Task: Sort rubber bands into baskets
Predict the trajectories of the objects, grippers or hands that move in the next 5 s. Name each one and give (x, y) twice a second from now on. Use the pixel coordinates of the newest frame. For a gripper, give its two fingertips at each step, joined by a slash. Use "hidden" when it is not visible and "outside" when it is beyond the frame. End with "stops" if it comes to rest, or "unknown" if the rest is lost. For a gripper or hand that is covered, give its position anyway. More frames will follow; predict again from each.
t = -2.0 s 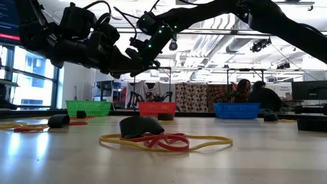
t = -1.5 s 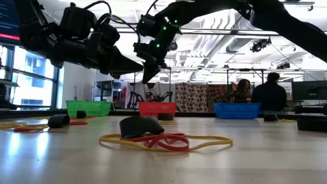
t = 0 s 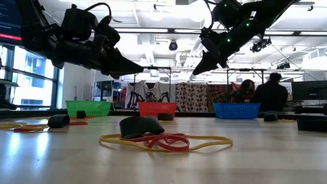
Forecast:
yellow rubber band: (156, 121) (156, 121) (156, 121) (156, 121) (156, 121) (156, 121) (156, 121) (156, 121) (156, 121) (156, 121) (153, 115)
robot's left gripper: (144, 70)/(144, 70) (144, 70)/(144, 70) (143, 69)/(143, 69) (143, 69)/(143, 69) (138, 72)/(138, 72) (130, 79)/(130, 79) (130, 80)/(130, 80) (144, 93)/(144, 93) (152, 112)/(154, 112) (150, 121)/(152, 123) (150, 118)/(150, 118)
robot's right gripper: (193, 74)/(193, 74) (193, 74)/(193, 74) (191, 71)/(191, 71) (196, 71)/(196, 71) (200, 75)/(200, 75) (202, 69)/(202, 70) (193, 67)/(194, 71) stops

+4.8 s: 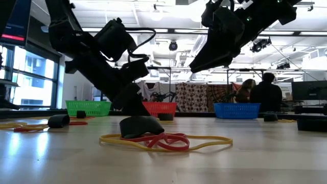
yellow rubber band: (156, 121) (147, 107) (154, 92) (159, 83) (160, 85) (165, 84) (185, 89) (211, 91) (233, 92) (235, 98) (235, 107)
robot's left gripper: (150, 122)/(151, 122) (157, 91)/(157, 91) (164, 72)/(164, 72) (165, 69)/(165, 69) (165, 69)/(165, 69) (164, 71)/(165, 69) (154, 64)/(154, 59) (152, 66)/(151, 62) stops
robot's right gripper: (191, 67)/(192, 71) (191, 68)/(192, 70) (174, 76)/(175, 74) (167, 79)/(170, 76) (164, 75)/(164, 75) (167, 77)/(167, 77) (179, 83)/(179, 83) (217, 71)/(217, 71) (235, 86)/(235, 86) (232, 95)/(232, 95) (235, 105)/(235, 105)

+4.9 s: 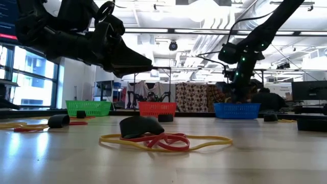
robot's left gripper: (152, 68)/(151, 63) (152, 68)/(151, 63) (152, 68)/(151, 63) (152, 68)/(152, 64) (152, 67)/(152, 63) (147, 46)/(147, 44) (117, 70)/(117, 70) (99, 80)/(99, 80) (79, 101)/(79, 101) (76, 104)/(77, 104) (61, 109)/(64, 110)
robot's right gripper: (234, 104)/(234, 104) (238, 111)/(238, 111) (237, 111)/(241, 111) (218, 93)/(221, 93) (212, 94)/(212, 94) (219, 102)/(219, 102) (214, 92)/(214, 92) (216, 90)/(216, 90) (214, 87)/(214, 87) stops

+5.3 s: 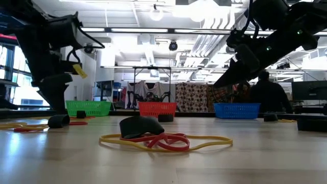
yellow rubber band: (57, 118) (57, 118) (57, 118) (61, 114) (72, 104) (82, 95) (95, 85) (107, 76) (119, 68) (126, 61) (126, 59)
robot's left gripper: (61, 111)/(63, 112) (57, 116)/(59, 117) (58, 121)/(58, 121) (72, 106)/(72, 106) (87, 86)/(87, 86) (94, 71)/(94, 71) (102, 57)/(102, 57) (115, 46)/(115, 46) (127, 42)/(127, 42) (131, 36)/(131, 36) (133, 32)/(133, 32)
robot's right gripper: (214, 87)/(214, 87) (214, 87)/(214, 87) (214, 86)/(214, 86) (213, 85)/(213, 85) (213, 86)/(213, 86) (213, 86)/(213, 86) (212, 84)/(212, 84) (195, 73)/(196, 76) (150, 66)/(157, 70) (131, 63)/(140, 65) (130, 58)/(136, 61)

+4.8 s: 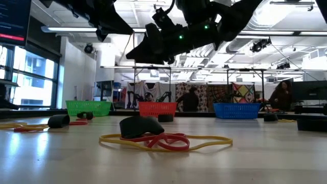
yellow rubber band: (127, 59) (124, 59) (125, 58) (127, 57) (129, 56) (137, 58) (169, 63) (195, 71) (212, 83) (228, 95) (235, 102)
robot's left gripper: (133, 32)/(133, 32) (133, 32)/(133, 32) (133, 32)/(133, 32) (134, 31)/(134, 31) (135, 28)/(135, 28) (133, 31)/(133, 27) (132, 39)/(131, 32) stops
robot's right gripper: (128, 56)/(135, 60) (134, 61)/(135, 61) (136, 65)/(139, 66) (131, 53)/(135, 57) (133, 56)/(133, 56) (141, 59)/(141, 59) (163, 60)/(163, 60) (205, 58)/(205, 58) (225, 71)/(225, 71) (230, 88)/(230, 88) (238, 96)/(238, 96)

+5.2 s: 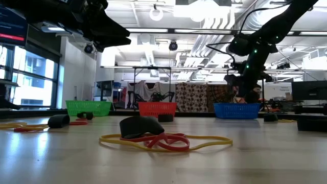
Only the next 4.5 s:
robot's left gripper: (131, 41)/(130, 35) (131, 42)/(130, 35) (131, 42)/(130, 35) (130, 43)/(130, 37) (130, 45)/(129, 39) (120, 53)/(115, 46) (92, 54)/(81, 45) outside outside outside
robot's right gripper: (241, 97)/(241, 97) (236, 104)/(236, 104) (231, 104)/(233, 104) (224, 96)/(226, 96) (202, 77)/(202, 77) (182, 80)/(182, 80) (185, 72)/(185, 72) stops

